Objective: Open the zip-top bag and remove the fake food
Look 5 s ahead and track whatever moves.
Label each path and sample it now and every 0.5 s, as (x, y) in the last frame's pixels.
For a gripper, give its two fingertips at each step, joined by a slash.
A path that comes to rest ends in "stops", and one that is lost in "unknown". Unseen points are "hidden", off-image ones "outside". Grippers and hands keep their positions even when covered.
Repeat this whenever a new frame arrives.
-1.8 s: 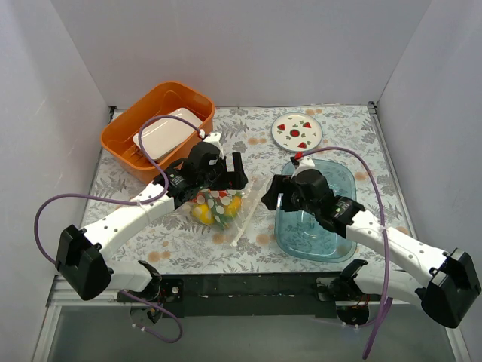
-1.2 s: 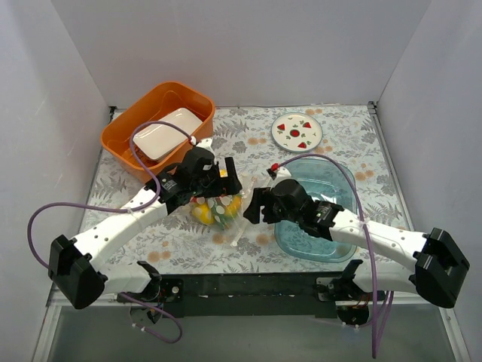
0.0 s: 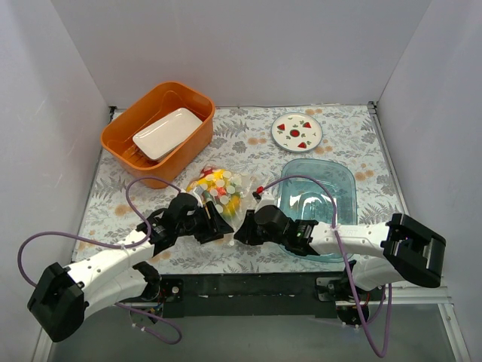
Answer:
robot's left gripper: (224, 235)/(233, 230) (225, 235)/(231, 231) (232, 229)/(232, 228) (232, 228)/(233, 228) (233, 228)/(233, 227) (233, 228)/(233, 228) (232, 229)/(232, 229) (229, 236)/(230, 236) (232, 231)/(233, 231) stops
robot's right gripper: (235, 235)/(236, 235) (237, 232)/(237, 232) (233, 234)/(241, 233) (231, 241)/(238, 241) (234, 239)/(235, 239) (233, 237)/(238, 237) (241, 229)/(241, 229) (246, 225)/(250, 225) (234, 240)/(239, 240) (237, 236)/(238, 236) (243, 230)/(244, 230)

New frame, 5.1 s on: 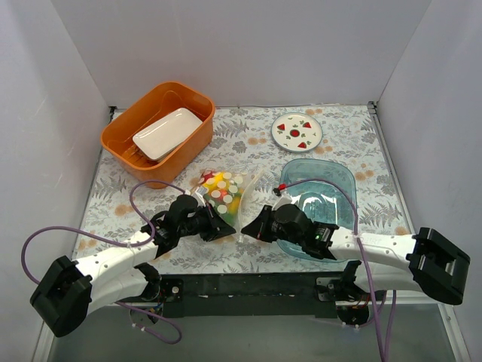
long green fake vegetable: (221, 210) (222, 211) (223, 212) (223, 212) (222, 211) (220, 211) (222, 214) (225, 218) stops
robot's left gripper: (234, 231)/(235, 231) (231, 238)/(235, 235) (231, 241)/(236, 237) (236, 240)/(239, 238) (235, 239)/(236, 238) (232, 240)/(232, 239) (224, 232)/(235, 229) (233, 216)/(242, 217) (231, 220)/(245, 225) (234, 220)/(252, 227) (234, 212)/(246, 217)
robot's right gripper: (244, 229)/(244, 229) (244, 229)/(245, 230) (244, 228)/(244, 228) (243, 228)/(244, 228) (256, 209)/(256, 209) (267, 178)/(267, 179) (266, 178)/(267, 178) stops

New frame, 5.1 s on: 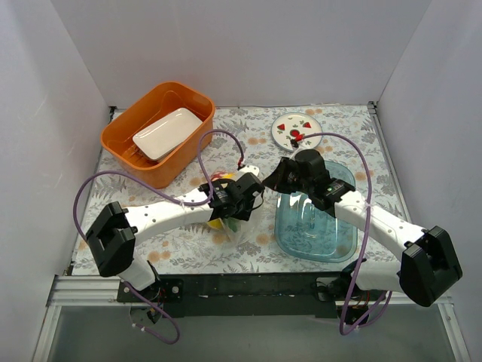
robot's left gripper: (237, 209)/(245, 212) (241, 204)/(242, 205) (244, 194)/(245, 194) (243, 191)/(245, 191) (246, 193)/(247, 193) (247, 196)/(248, 196) (246, 196)/(248, 196) (247, 196)/(248, 196) (247, 196)/(248, 197) (248, 197)/(249, 197) (246, 201)/(247, 201)
robot's right gripper: (264, 182)/(265, 182) (266, 179)/(275, 180) (255, 195)/(260, 195) (263, 189)/(269, 189) (264, 174)/(274, 175) (260, 169)/(267, 172) (261, 174)/(268, 177) (262, 178)/(270, 180) (265, 177)/(273, 181) (262, 181)/(268, 184) (265, 178)/(266, 178)

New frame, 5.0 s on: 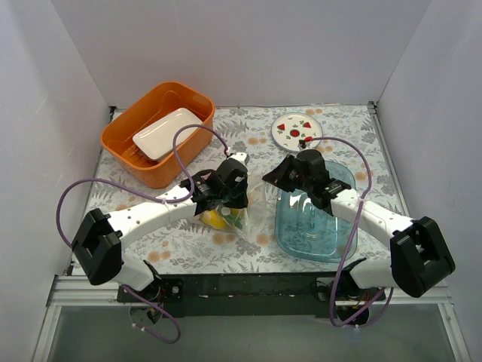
yellow-orange fake mango: (236, 207) (238, 206) (240, 206) (241, 205) (242, 202) (245, 197) (245, 195) (259, 193) (282, 190) (306, 190) (296, 201)
robot's left gripper: (246, 201)/(247, 202) (245, 202)/(246, 202) (248, 197)/(250, 197) (250, 195)/(251, 195) (250, 193)/(251, 193) (253, 193)/(254, 193) (246, 192)/(247, 192) (240, 188)/(241, 188) (240, 190)/(241, 189) (244, 193)/(245, 193) (247, 194)/(248, 194)
robot's right gripper: (265, 177)/(266, 177) (273, 169)/(277, 171) (264, 186)/(270, 187) (248, 201)/(254, 201) (241, 199)/(254, 201) (236, 197)/(249, 199) (239, 196)/(249, 197) (246, 192)/(256, 192) (260, 187)/(271, 187) (305, 186)/(317, 189) (302, 198)/(321, 201)

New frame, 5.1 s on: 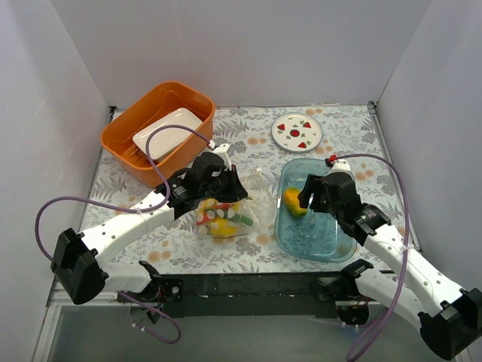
clear polka-dot zip-top bag: (234, 206) (233, 207) (231, 209) (229, 209) (226, 207) stops
long green fake vegetable: (236, 217) (238, 216) (239, 216) (239, 216) (238, 216) (237, 216) (238, 215) (238, 215) (239, 214) (242, 213) (245, 211)
robot's right gripper: (299, 196)/(317, 197) (257, 203)/(265, 196) (242, 224)/(249, 212) (238, 225)/(246, 212) (235, 223)/(240, 216) (242, 220)/(242, 220) (238, 225)/(242, 220) (230, 222)/(236, 215) (230, 222)/(233, 218) (235, 221)/(238, 218) (240, 215)/(244, 212)

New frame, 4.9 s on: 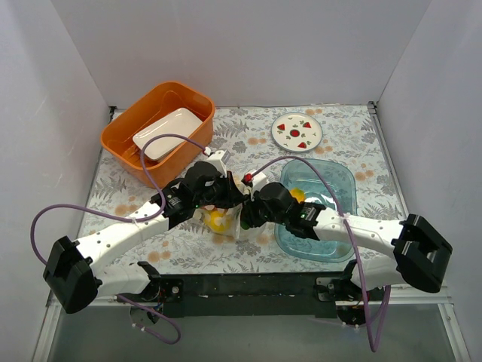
clear polka-dot zip-top bag: (224, 208) (226, 207) (227, 205) (225, 204) (225, 204) (225, 204) (226, 204) (227, 204) (228, 200) stops
long green fake vegetable: (245, 211) (250, 210) (252, 213) (252, 210) (252, 210) (254, 210) (254, 206) (257, 206) (265, 208) (310, 190) hidden
robot's left gripper: (244, 198)/(245, 198) (245, 199)/(246, 199) (247, 197)/(248, 197) (248, 193)/(249, 193) (249, 194)/(250, 194) (248, 193)/(249, 193) (247, 195)/(248, 195) (245, 192)/(246, 192) (240, 187)/(241, 186) (238, 185)/(239, 185) (243, 190)/(244, 190)
robot's right gripper: (239, 215)/(243, 213) (249, 214)/(253, 212) (252, 211)/(254, 209) (255, 214)/(259, 212) (248, 216)/(259, 212) (248, 219)/(254, 217) (251, 213)/(257, 210) (256, 214)/(262, 212) (266, 220)/(272, 217) (306, 201)/(313, 201) (301, 204)/(317, 206)

